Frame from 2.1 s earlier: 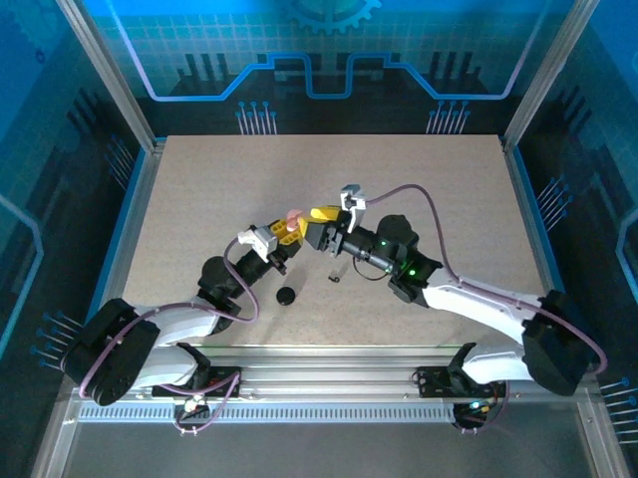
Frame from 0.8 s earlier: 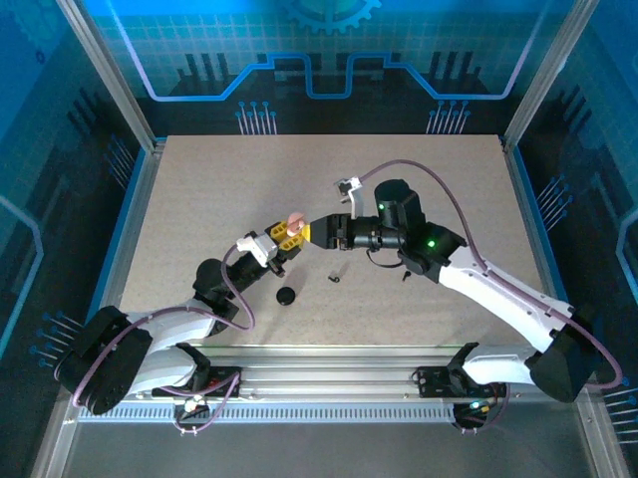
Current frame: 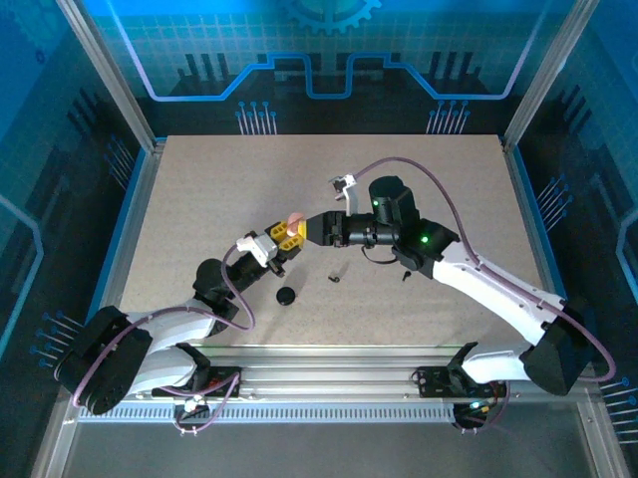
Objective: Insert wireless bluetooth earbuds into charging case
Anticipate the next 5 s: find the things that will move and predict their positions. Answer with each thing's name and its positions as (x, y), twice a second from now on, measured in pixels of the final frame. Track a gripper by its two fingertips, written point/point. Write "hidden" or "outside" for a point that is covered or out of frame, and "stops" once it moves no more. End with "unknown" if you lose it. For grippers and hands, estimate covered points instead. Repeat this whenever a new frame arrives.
robot's right gripper: (301, 228)/(309, 228) (298, 224)/(305, 225) (297, 223)/(304, 224) (295, 224)/(302, 223) (338, 217)/(348, 216) (370, 234)/(384, 235) (378, 235)/(392, 235) (376, 237)/(389, 237) stops

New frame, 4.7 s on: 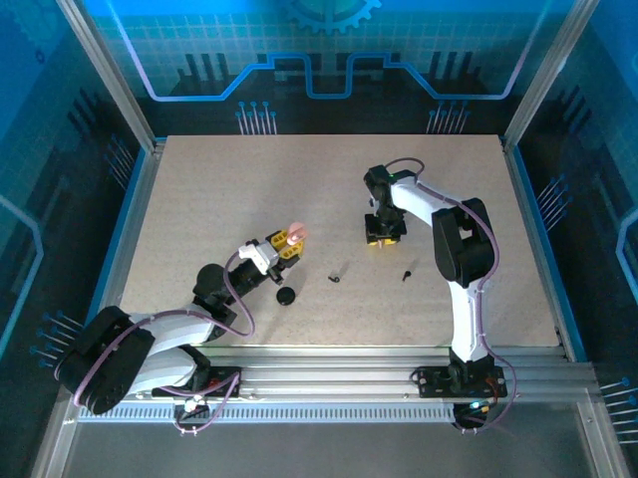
pink earbud: (380, 243) (381, 242) (381, 242) (382, 242) (380, 236) (371, 231) (350, 229) (330, 226) (314, 226) hidden hidden
robot's right gripper: (376, 243)/(388, 244) (376, 239)/(387, 239) (376, 239)/(386, 239) (379, 240)/(387, 239) (381, 236)/(387, 236) (369, 216)/(375, 217) (341, 208)/(346, 209) (323, 208)/(327, 208) (318, 216)/(322, 217) (310, 220)/(315, 220) (313, 213)/(318, 213)

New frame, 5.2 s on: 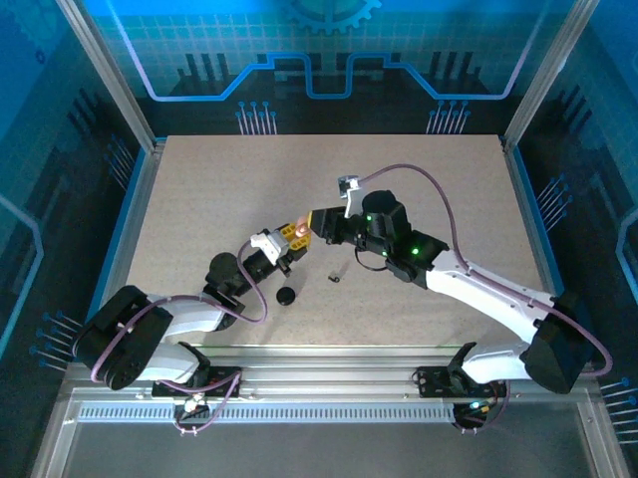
pink charging case: (303, 226) (302, 224) (301, 224) (301, 223) (300, 223) (299, 222) (297, 221) (296, 220) (295, 219) stops
robot's right gripper: (312, 214)/(317, 214) (309, 216)/(315, 216) (309, 216)/(315, 216) (311, 212)/(317, 211) (310, 211)/(316, 210) (308, 213)/(314, 212) (304, 212)/(310, 212) (303, 214)/(309, 213) (305, 211)/(310, 210) (300, 204)/(306, 203) (297, 204)/(302, 203)

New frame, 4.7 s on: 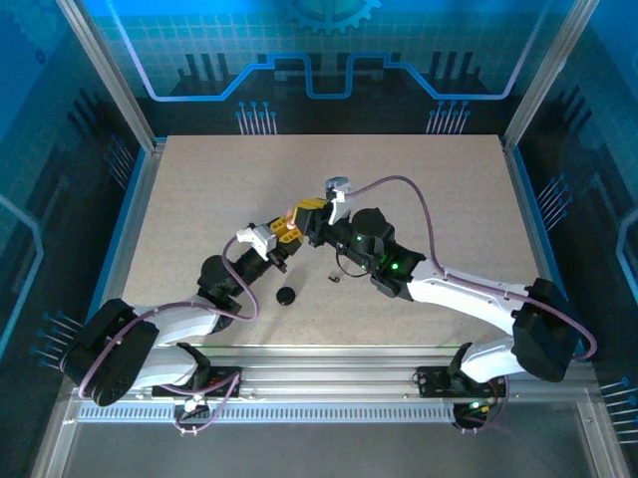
robot's left gripper: (297, 219)/(302, 224) (295, 217)/(300, 222) (294, 217)/(299, 222) (294, 217)/(299, 222) (295, 219)/(300, 224) (292, 218)/(298, 223) (292, 226)/(297, 231) (293, 230)/(298, 235) stops
robot's right gripper: (298, 205)/(304, 203) (297, 204)/(302, 203) (297, 206)/(303, 205) (296, 205)/(302, 203) (294, 202)/(299, 200) (311, 197)/(316, 195) (355, 218)/(361, 218) (374, 245)/(380, 245) (377, 261)/(384, 261) (375, 258)/(386, 257) (378, 258)/(390, 259)

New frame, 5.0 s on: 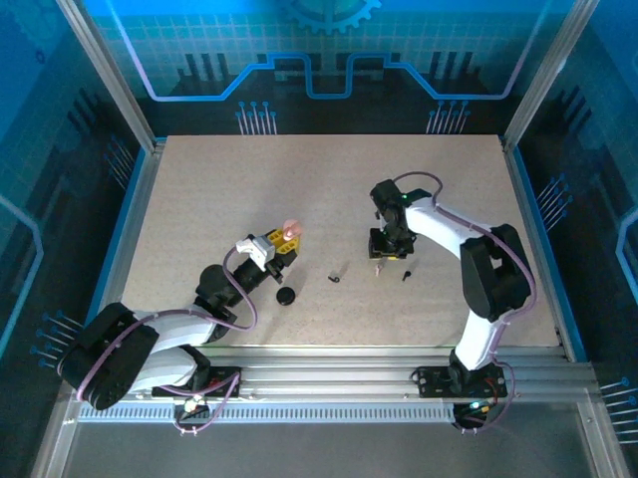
pink charging case: (291, 229) (291, 229) (291, 229) (291, 229) (293, 231) (298, 234) (302, 238) (303, 238) (303, 236) stops
pink earbud: (378, 270) (378, 270) (378, 270) (379, 271) (376, 263) (352, 245) (331, 238) (315, 236) (314, 237) (311, 235) (308, 234)
robot's left gripper: (293, 231)/(298, 236) (293, 231)/(298, 236) (293, 232)/(298, 236) (293, 232)/(298, 237) (294, 233)/(299, 238) (300, 236)/(305, 240) (303, 240)/(307, 244) (304, 240)/(308, 245) (303, 239)/(308, 243) stops
robot's right gripper: (378, 258)/(391, 259) (376, 264)/(387, 265) (378, 266)/(386, 267) (380, 266)/(386, 267) (378, 259)/(383, 259) (353, 239)/(359, 239) (332, 230)/(337, 230) (314, 223)/(319, 222) (317, 229)/(322, 228) (314, 224)/(319, 223) (311, 224)/(315, 224)

